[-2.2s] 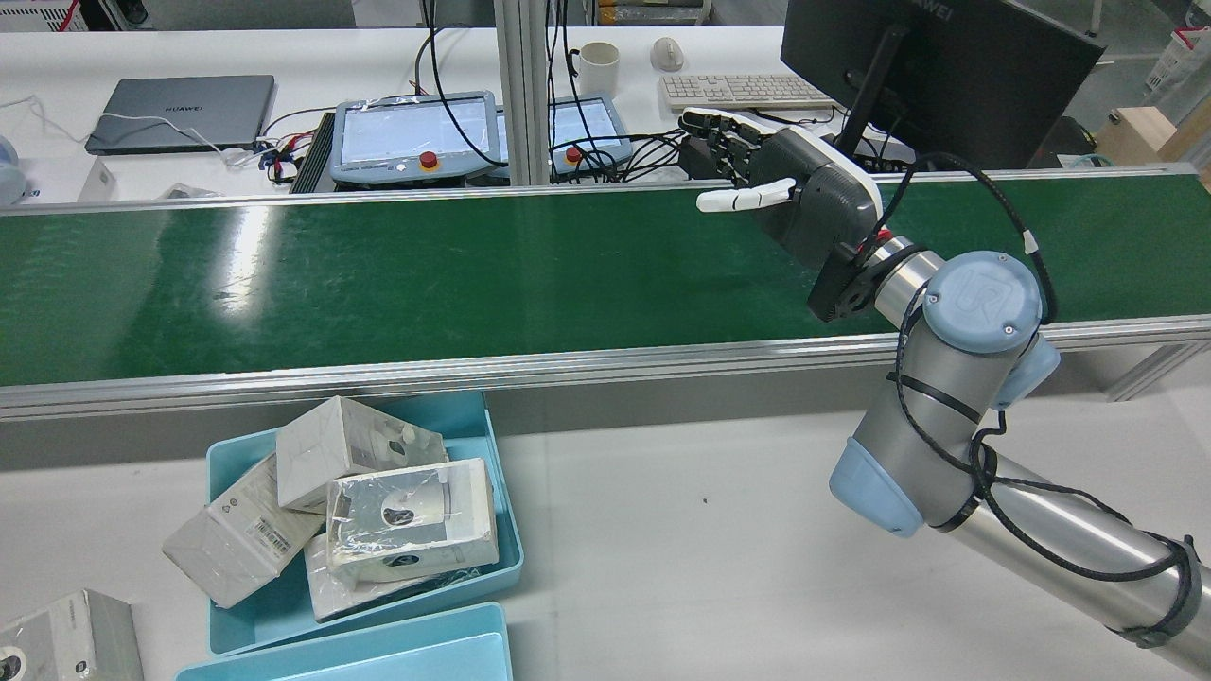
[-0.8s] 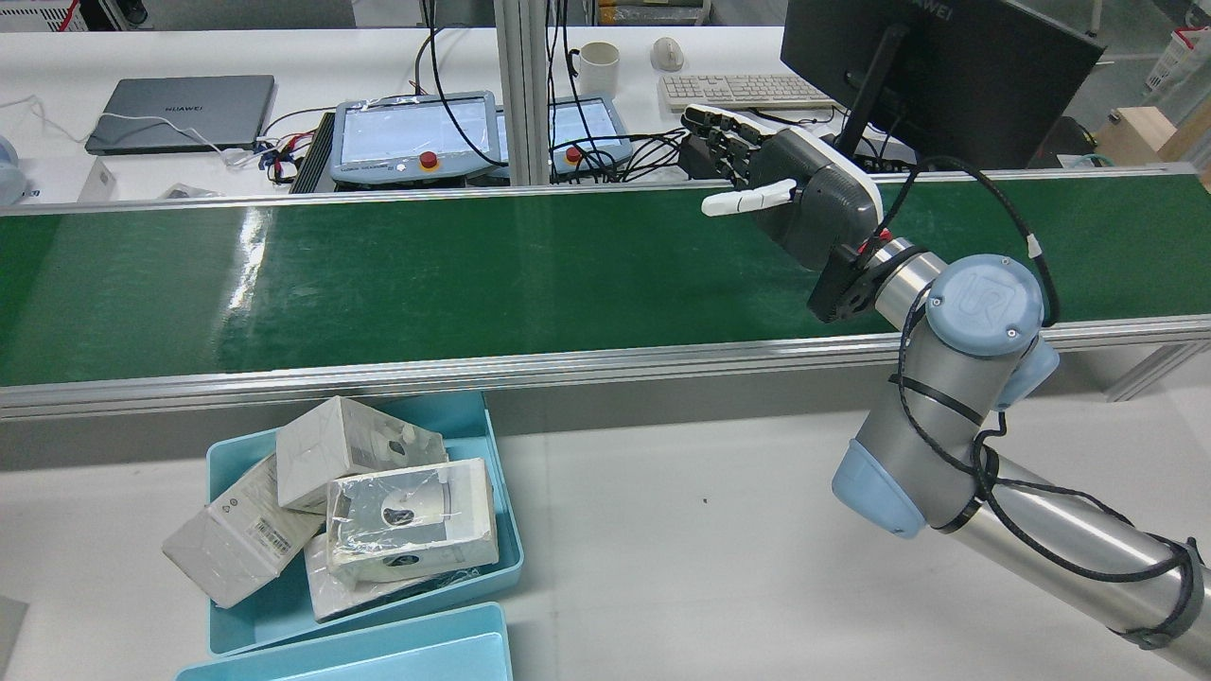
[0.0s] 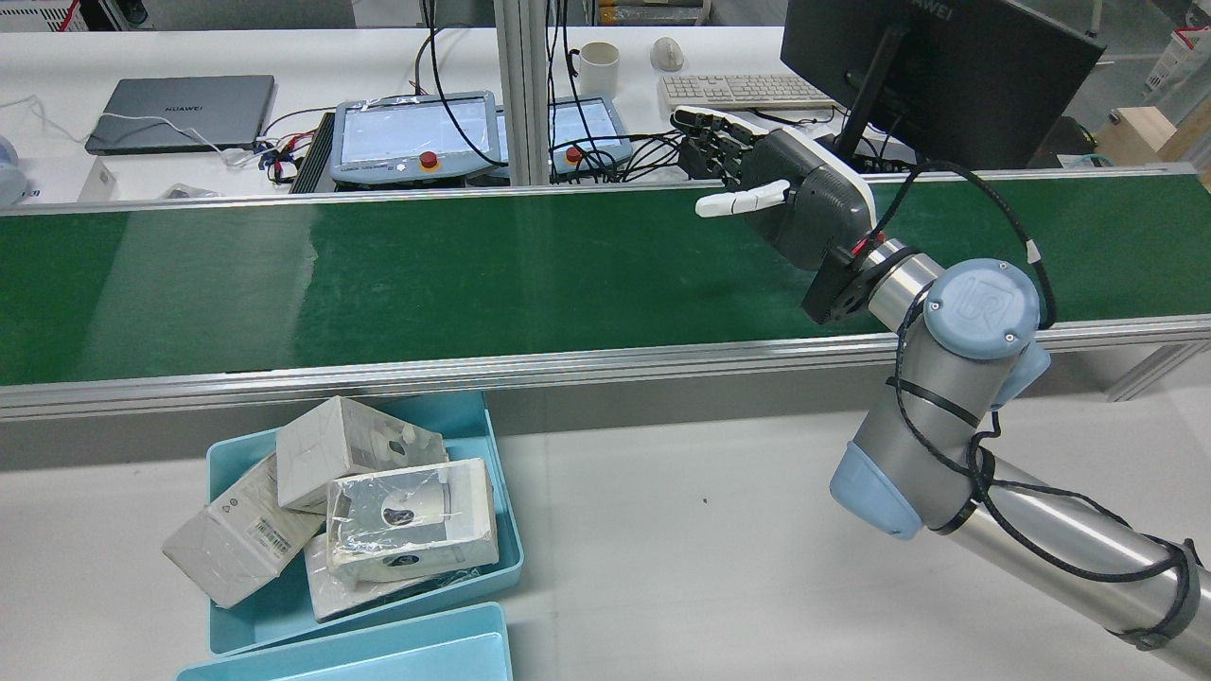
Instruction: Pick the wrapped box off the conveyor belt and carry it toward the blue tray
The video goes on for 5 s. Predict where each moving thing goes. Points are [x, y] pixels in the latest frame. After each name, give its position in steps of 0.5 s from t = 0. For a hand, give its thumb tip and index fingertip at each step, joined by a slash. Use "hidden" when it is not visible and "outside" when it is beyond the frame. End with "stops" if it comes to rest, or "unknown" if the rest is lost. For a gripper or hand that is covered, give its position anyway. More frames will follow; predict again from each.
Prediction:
wrapped white box: hidden hidden hidden [1, 252] [12, 244] [22, 236] [32, 227] [59, 223] [84, 221] [123, 219] [167, 218]
five-fingered robot hand: [696, 208]/[674, 114] [693, 207]/[670, 113] [697, 210]/[671, 115] [700, 210]/[674, 115] [702, 220]/[671, 130] stops

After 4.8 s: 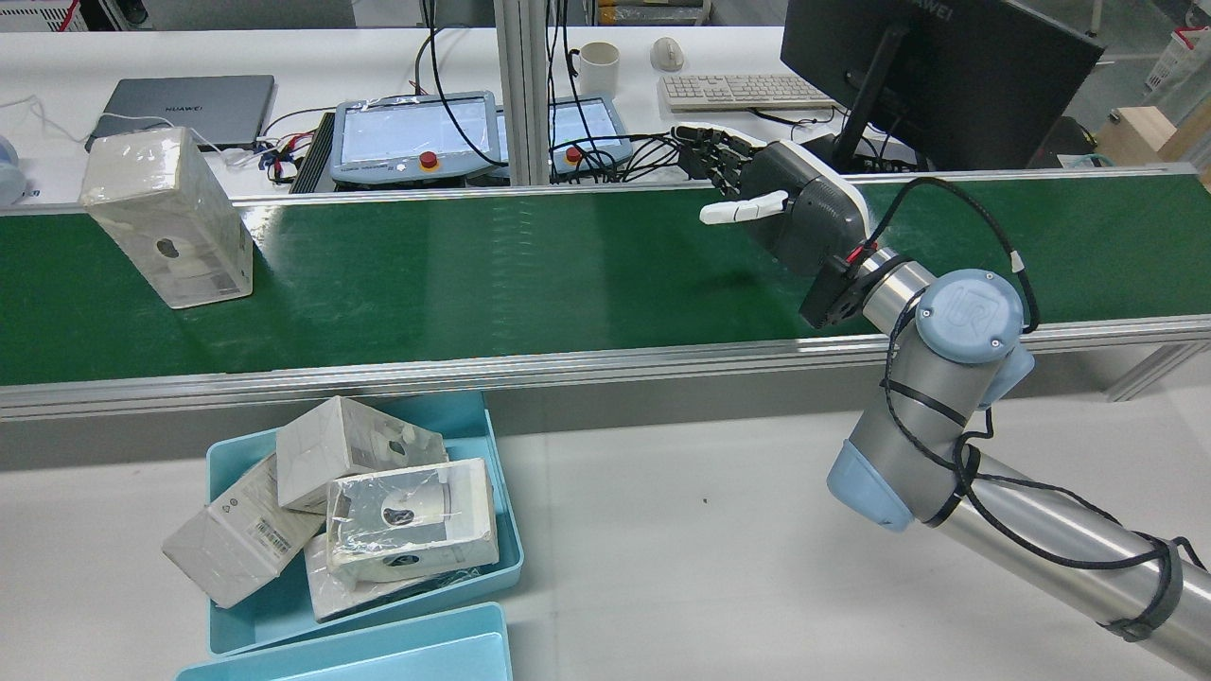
wrapped white box: [167, 218] [168, 218] [224, 216] [267, 214] [296, 212] [330, 210] [386, 208] [406, 206] [445, 205] [485, 204] [525, 202]
blue tray filled with boxes: [360, 520] [360, 520] [360, 520] [360, 520] [360, 520] [360, 520] [360, 520] [360, 520] [253, 546] [141, 573] [30, 600]
five-fingered robot hand: [702, 214]/[672, 131] [702, 214]/[672, 131] [713, 210]/[685, 127] [721, 207]/[694, 125] [723, 203]/[699, 124] [727, 199]/[702, 118] [727, 200]/[702, 121] stops

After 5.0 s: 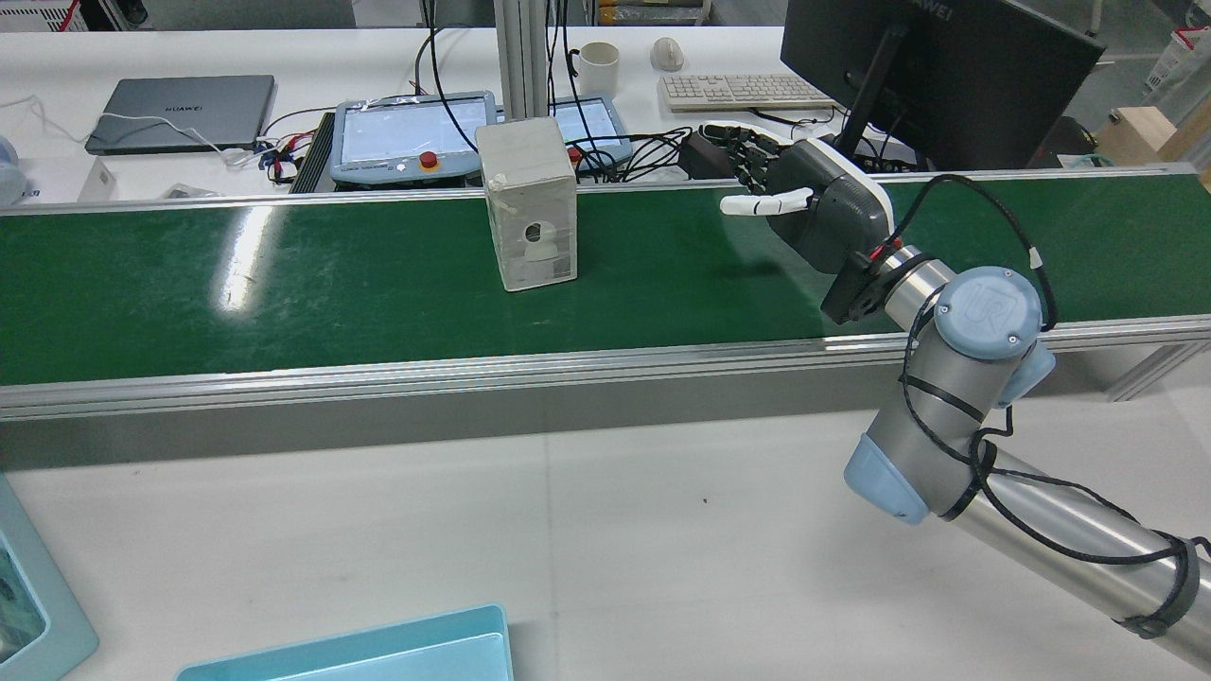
wrapped white box: [528, 202] [563, 201] [598, 201] [635, 198] [670, 197] [692, 197] [711, 197] [657, 189] [475, 272] [388, 340] [320, 381]
empty blue tray: [346, 679] [359, 643] [373, 608] [381, 575] [388, 549] stops
five-fingered robot hand: [723, 204]/[700, 129] [722, 206]/[699, 131] [721, 208]/[698, 132] [715, 213]/[689, 134] [709, 218]/[681, 138] [704, 221]/[681, 147] [700, 230]/[687, 158] [655, 231]/[636, 150] [491, 324]/[451, 223] [410, 395]/[363, 282] [344, 429]/[297, 321]

